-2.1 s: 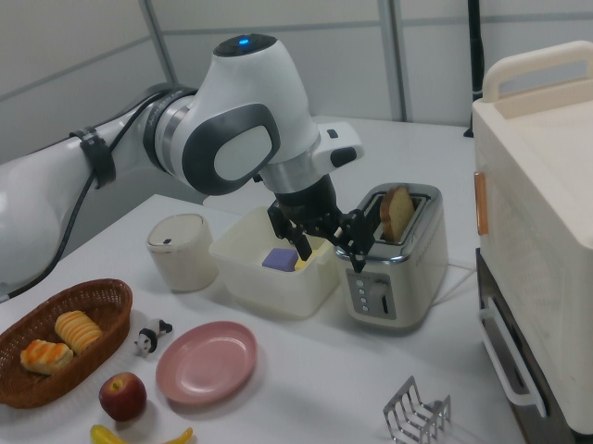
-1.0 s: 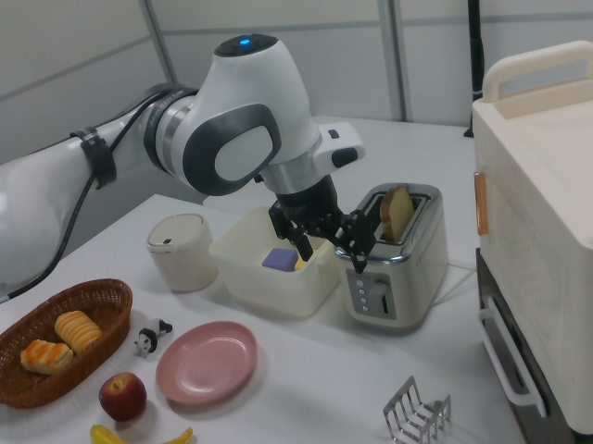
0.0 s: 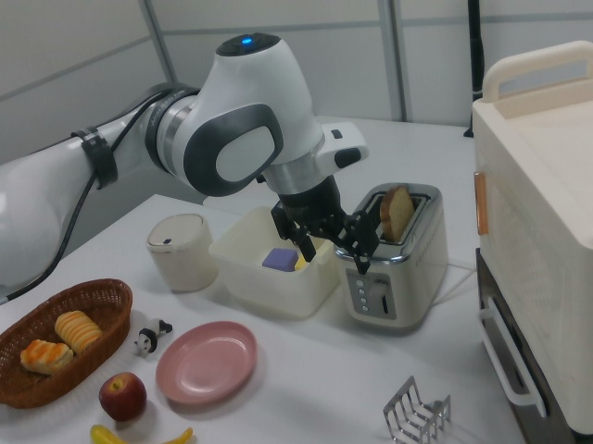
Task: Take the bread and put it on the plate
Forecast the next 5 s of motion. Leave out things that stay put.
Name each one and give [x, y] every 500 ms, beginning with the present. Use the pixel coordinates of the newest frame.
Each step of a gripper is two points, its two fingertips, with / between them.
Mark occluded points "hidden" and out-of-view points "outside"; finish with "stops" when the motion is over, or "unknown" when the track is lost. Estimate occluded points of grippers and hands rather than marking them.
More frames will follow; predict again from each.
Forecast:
slice of toast bread: [397, 227] [397, 227] [397, 227] [397, 227] [397, 227] [397, 227] [397, 227] [397, 227] [397, 227] [399, 218] [400, 209]
gripper: [365, 269]/[315, 259] [365, 269]/[315, 259] [365, 269]/[315, 259] [365, 269]/[315, 259] [369, 259]/[321, 248] [388, 241]/[342, 230] [395, 213]/[351, 202] [402, 217]/[360, 204] [402, 220]/[361, 208] [390, 221]/[374, 217] [387, 214]/[384, 213]

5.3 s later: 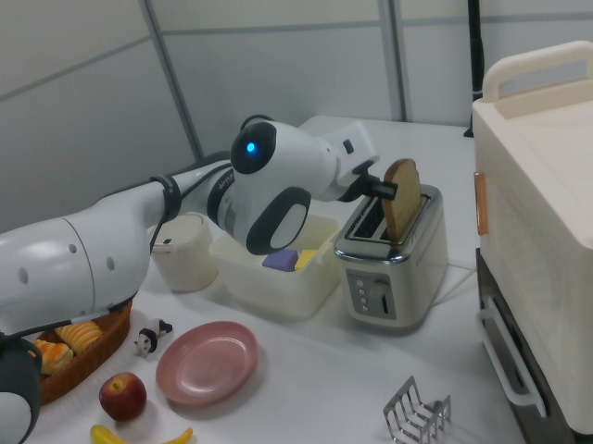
slice of toast bread: [401, 203] [363, 206] [324, 209] [262, 261] [226, 291] [197, 314] [173, 334] [180, 334] [186, 335] [191, 335] [191, 336]
gripper: [389, 193]/[386, 192] [383, 148]/[380, 147] [315, 183]/[312, 182] [256, 238]/[253, 237] [219, 292]/[216, 291] [190, 305]/[186, 304] [174, 308]/[168, 307] [203, 323]/[186, 319] [238, 320]/[206, 311] [242, 315]/[198, 304] [236, 328]/[194, 318]

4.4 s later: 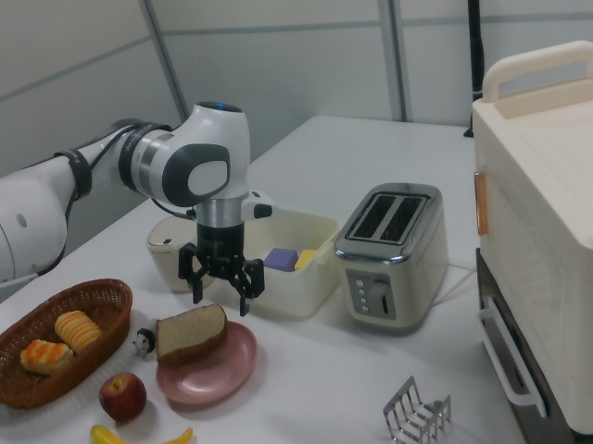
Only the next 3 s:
gripper: [244, 315]/[202, 304] [238, 322]/[195, 313] [233, 336]/[194, 327] [229, 349]/[193, 340] [213, 348]/[208, 346] [221, 338]/[213, 336] [231, 319]/[205, 312]

